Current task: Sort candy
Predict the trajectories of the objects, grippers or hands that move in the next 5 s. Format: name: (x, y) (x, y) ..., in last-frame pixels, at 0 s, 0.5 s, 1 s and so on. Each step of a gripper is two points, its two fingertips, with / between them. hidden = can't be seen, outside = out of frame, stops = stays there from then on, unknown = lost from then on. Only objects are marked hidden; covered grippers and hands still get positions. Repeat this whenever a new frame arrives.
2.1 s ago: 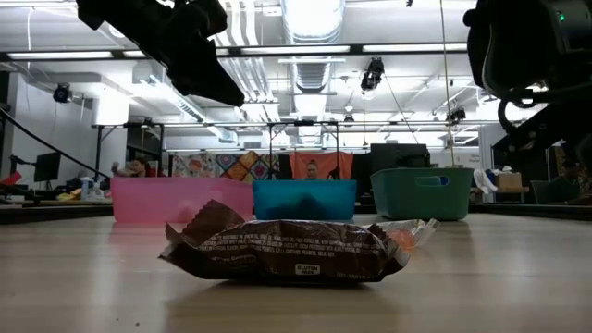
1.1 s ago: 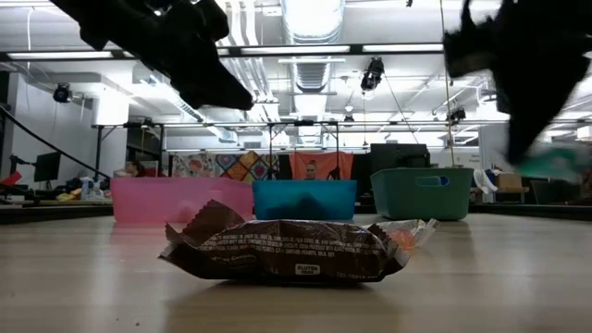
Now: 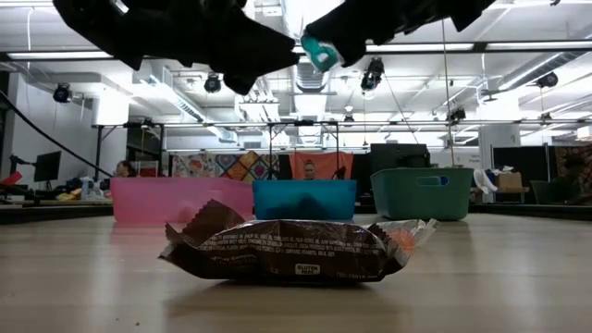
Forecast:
green candy in clear wrapper: (317, 48) (317, 56) (306, 68) (225, 139) (175, 172) (183, 176) (192, 180) (180, 182) (188, 182) (180, 190) hidden
robot's left gripper: (295, 58)/(291, 47) (316, 57)/(313, 46) (306, 66)/(306, 65) (229, 132)/(229, 132) (175, 174)/(175, 174) (179, 194)/(179, 194) (193, 190)/(193, 190) (173, 175)/(173, 175) (190, 182)/(190, 182) (180, 185)/(180, 185) (181, 193)/(180, 193)
robot's right gripper: (307, 33)/(307, 33) (305, 36)/(305, 36) (313, 26)/(309, 37) (338, 93)/(340, 96) (355, 128)/(358, 129) (361, 135)/(364, 135) (366, 139)/(368, 138) (376, 144)/(380, 143) (381, 150)/(384, 149) (383, 153)/(386, 152) (387, 155)/(389, 154)

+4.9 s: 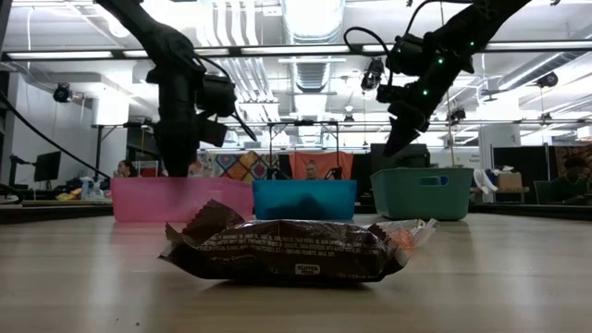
yellow candy packet: hidden hidden hidden hidden hidden hidden hidden hidden hidden (526, 146) (418, 106)
robot's left gripper: (180, 194)/(180, 193) (176, 191)/(177, 190) (232, 146)/(234, 144) (263, 93)/(263, 88) (267, 90)/(266, 85) (269, 88)/(268, 83) (259, 103)/(258, 95) (251, 109)/(249, 101) stops
robot's right gripper: (385, 154)/(388, 154) (396, 136)/(398, 138) (408, 129)/(408, 135) (462, 138)/(464, 146) (560, 140)/(554, 148) outside outside outside outside outside (391, 92)/(391, 92)

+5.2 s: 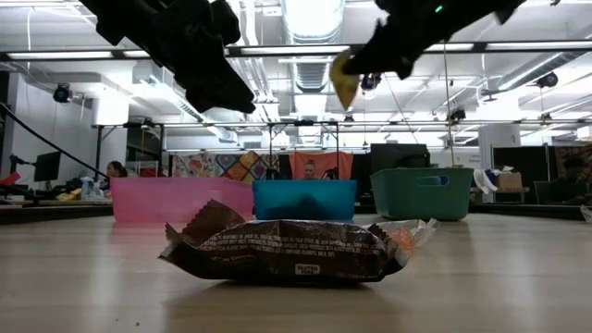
yellow candy packet: (345, 79) (334, 147) (327, 172) hidden hidden hidden hidden hidden hidden hidden hidden
orange candy in clear wrapper: (400, 239) (400, 239) (400, 239) (400, 239) (400, 239) (400, 239) (400, 239) (395, 233) (368, 208) (326, 173) hidden
robot's left gripper: (251, 108)/(250, 100) (255, 104)/(253, 96) (255, 103)/(254, 95) (266, 90)/(264, 81) (271, 75)/(269, 63) (313, 105)/(311, 94) (357, 150)/(346, 143) (378, 220)/(366, 218) (366, 240)/(363, 241) (328, 183)/(328, 183) (228, 149)/(228, 149)
robot's right gripper: (347, 73)/(347, 73) (334, 142)/(334, 142) (326, 165)/(329, 164) (343, 136)/(348, 137) (359, 103)/(361, 108) (403, 85)/(399, 95) (446, 69)/(434, 83) (451, 62)/(438, 78) (445, 62)/(434, 77) (439, 65)/(429, 78) (417, 88)/(416, 94)

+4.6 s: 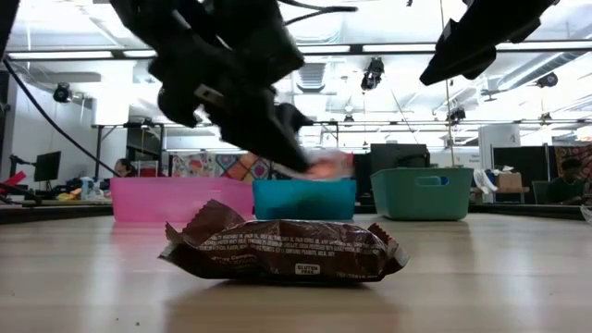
brown wrapped candy bar: (283, 248) (283, 248) (283, 248) (283, 248) (283, 248) (283, 248) (283, 248) (283, 248) (284, 248) (289, 226) (300, 172)
robot's left gripper: (312, 168)/(312, 168) (220, 139)/(220, 139) (178, 177)/(179, 177) (176, 180)/(180, 181) (199, 147)/(204, 145) (200, 72)/(189, 65) (216, 69)/(200, 60) (242, 106)/(221, 92) (260, 180)/(223, 187) (248, 229)/(230, 251) (241, 238)/(240, 238)
robot's right gripper: (434, 68)/(425, 80) (417, 88)/(416, 95) (412, 85)/(412, 92) (413, 78)/(412, 87) (420, 77)/(417, 88) (428, 76)/(422, 88) (458, 53)/(441, 70) (451, 100)/(428, 114) (454, 85)/(407, 121) (460, 22)/(403, 86) (462, 38)/(407, 94)

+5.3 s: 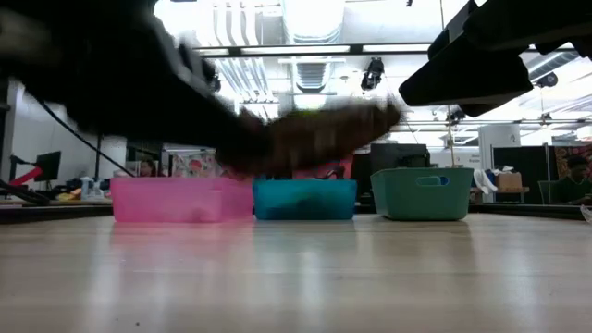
brown wrapped candy bar: (307, 140) (300, 116) (296, 95) (302, 91) (312, 99) (358, 123) (416, 168) hidden hidden hidden hidden
robot's left gripper: (263, 158)/(263, 158) (247, 93)/(247, 93) (267, 95)/(267, 95) (279, 84)/(279, 84) (274, 84)/(275, 83) (230, 82)/(226, 83) (220, 84)/(217, 85) (217, 90)/(215, 90) (187, 112)/(184, 107) (19, 127)/(16, 104) outside
robot's right gripper: (462, 41)/(407, 94) (372, 23)/(364, 43) (307, 44)/(312, 56) (319, 101)/(321, 103) (321, 109)/(322, 109) (357, 123)/(359, 122) (412, 161)/(417, 160) (422, 175)/(431, 173) (413, 162)/(425, 160) (395, 120)/(405, 122) (392, 114)/(403, 116)

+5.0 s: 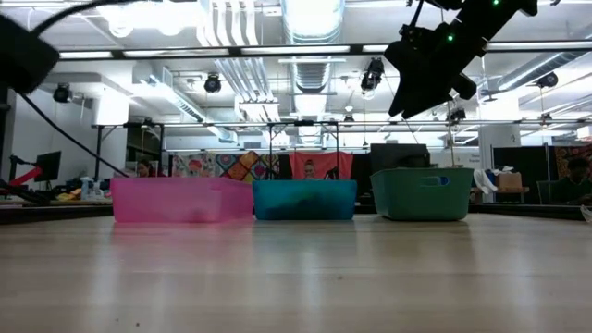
yellow candy packet: hidden hidden hidden hidden hidden (258, 145) (258, 162) (259, 191) (260, 219) stops
robot's left gripper: outside outside outside (8, 174)/(8, 174) (199, 77)/(199, 77) (252, 90)/(252, 90) (260, 91)/(260, 91) (223, 169)/(223, 169) (202, 159)/(202, 159) (186, 67)/(186, 67) (182, 56)/(182, 56)
robot's right gripper: (392, 114)/(403, 116) (392, 114)/(403, 116) (392, 113)/(403, 116) (387, 109)/(395, 113) (334, 50)/(334, 60) (287, 85)/(296, 92) (285, 101)/(293, 107) (286, 148)/(290, 148) (249, 206)/(261, 198) (238, 235)/(250, 230) (248, 221)/(249, 221)

